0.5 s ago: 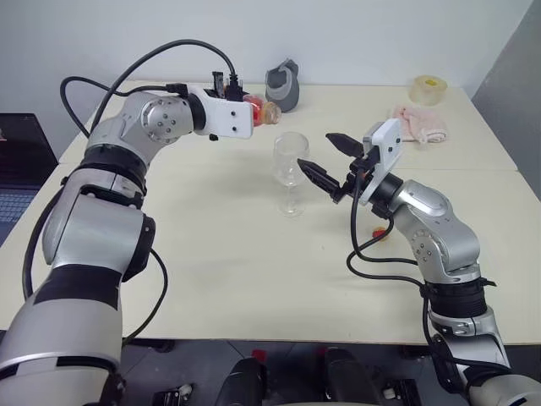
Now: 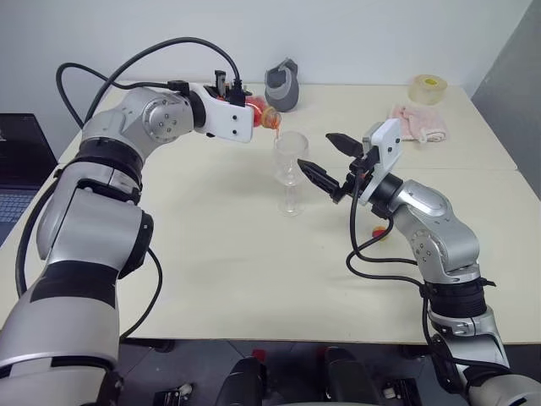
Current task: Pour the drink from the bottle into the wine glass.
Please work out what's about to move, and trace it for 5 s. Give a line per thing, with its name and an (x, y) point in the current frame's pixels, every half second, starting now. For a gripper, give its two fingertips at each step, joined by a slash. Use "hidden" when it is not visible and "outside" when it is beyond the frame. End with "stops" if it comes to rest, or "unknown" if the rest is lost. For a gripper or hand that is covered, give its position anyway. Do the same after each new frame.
clear plastic bottle of red drink: (234, 101) (235, 98) (236, 95) (237, 93) (236, 90) (241, 97) (243, 74) (196, 116) (165, 159) (172, 183) (173, 184)
left gripper: (234, 89)/(227, 113) (235, 85)/(227, 110) (237, 82)/(227, 106) (238, 80)/(227, 104) (238, 78)/(227, 101) (240, 84)/(235, 109) (236, 68)/(253, 83) (184, 114)/(213, 115) (155, 157)/(182, 155) (160, 178)/(187, 178) (160, 179)/(199, 182)
right gripper: (325, 135)/(298, 160) (325, 135)/(297, 160) (324, 135)/(296, 160) (323, 135)/(295, 161) (323, 136)/(295, 161) (322, 137)/(294, 162) (319, 148)/(293, 177) (317, 192)/(299, 228) (308, 211)/(292, 250) (309, 209)/(292, 246) (308, 206)/(292, 243)

